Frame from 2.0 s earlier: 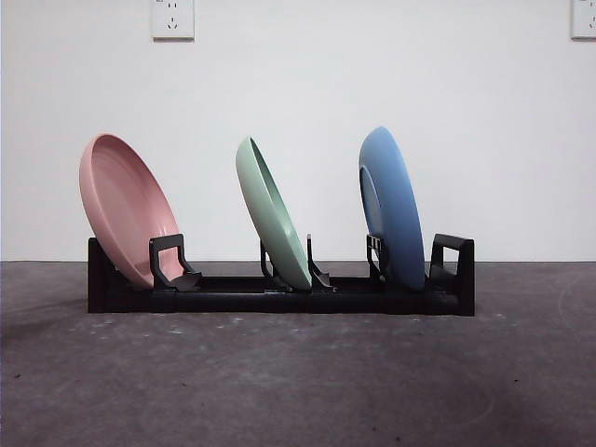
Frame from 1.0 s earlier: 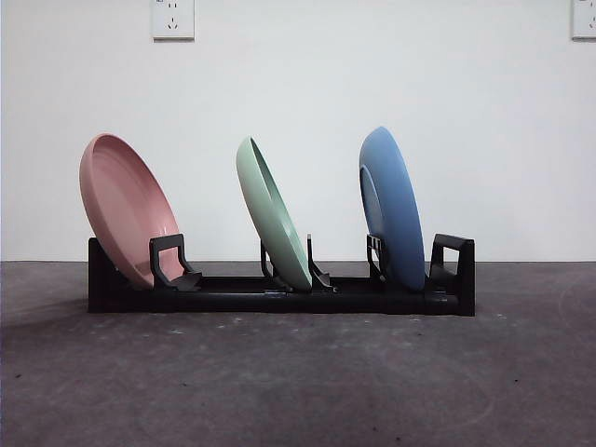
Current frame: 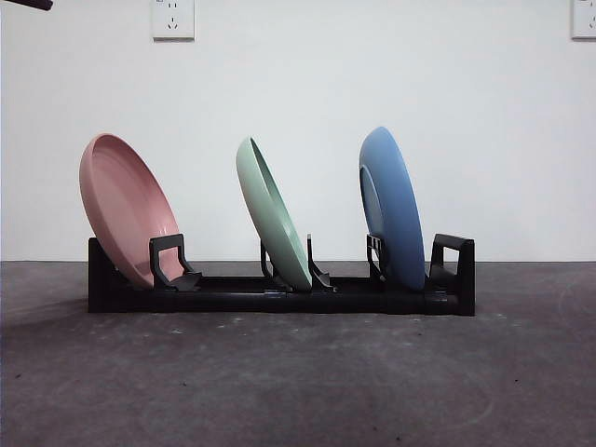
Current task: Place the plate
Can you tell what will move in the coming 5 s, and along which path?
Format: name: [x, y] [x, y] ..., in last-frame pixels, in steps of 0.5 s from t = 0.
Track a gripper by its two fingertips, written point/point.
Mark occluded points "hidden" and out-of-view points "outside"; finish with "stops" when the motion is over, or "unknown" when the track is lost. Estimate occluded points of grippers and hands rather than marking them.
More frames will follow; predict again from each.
blue plate: [392, 209] [392, 209] [392, 209] [392, 209] [392, 209] [395, 193] [409, 107] [458, 53] [451, 126] [337, 283] [288, 364]
right gripper: outside [466, 0]/[510, 6] [388, 1]/[440, 69] [355, 107]/[401, 157] [359, 138]/[386, 154] [367, 124]/[376, 127] [383, 40]/[391, 43] outside outside [222, 358]/[233, 335] [183, 421]/[223, 388]

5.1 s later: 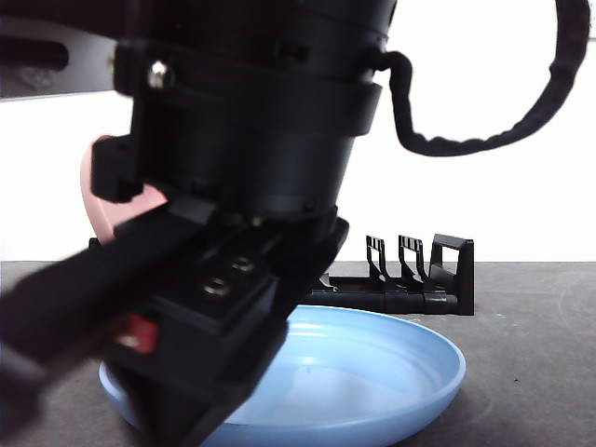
pink plate: [130, 211] [130, 211] [130, 211] [130, 211] [130, 211] [129, 212] [128, 209] [126, 160] [122, 68] [159, 24] [216, 21]
left gripper: outside outside outside [50, 118]/[140, 128] [70, 124]/[133, 153] [82, 142]/[111, 157] [90, 138]/[101, 148] [79, 91]/[90, 101] [56, 20]/[67, 30] outside outside
right gripper: [168, 445]/[219, 410] [251, 111]/[328, 169] [445, 28]/[496, 106] outside outside outside outside outside outside outside outside

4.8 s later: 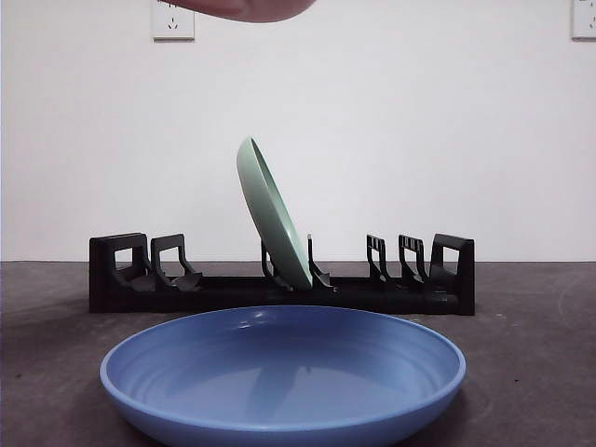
pink plate: [228, 3] [196, 56] [243, 241] [276, 309] [292, 333] [283, 352] [279, 359] stops
left gripper: outside outside [139, 221]/[156, 216] [168, 277]/[184, 274] [176, 279]/[202, 270] [147, 249]/[223, 212] [89, 112]/[157, 80] outside outside outside outside
right gripper: outside outside outside outside outside outside outside outside [317, 0]/[369, 17] [230, 39]/[284, 91] [234, 148]/[255, 148]

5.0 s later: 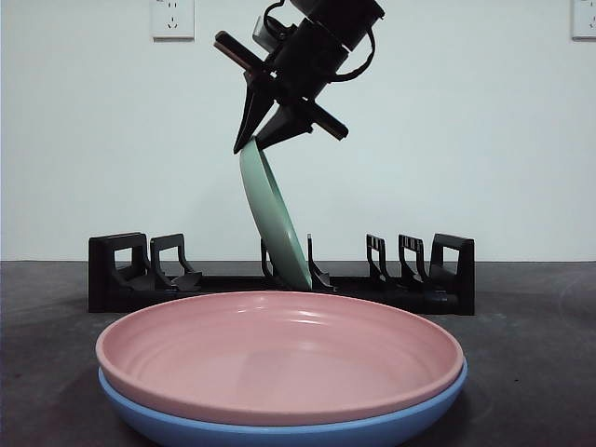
green plate: [275, 214] [318, 46] [372, 12] [378, 11] [393, 35] [424, 139] [346, 221] [299, 271] [279, 308] [282, 338] [278, 346]
right gripper: [235, 153]/[254, 150] outside outside outside outside [354, 114]/[365, 99] [275, 227]/[285, 209] [228, 292]/[239, 274] [200, 337]/[212, 316] [215, 301]/[254, 273] [219, 116]/[319, 120]

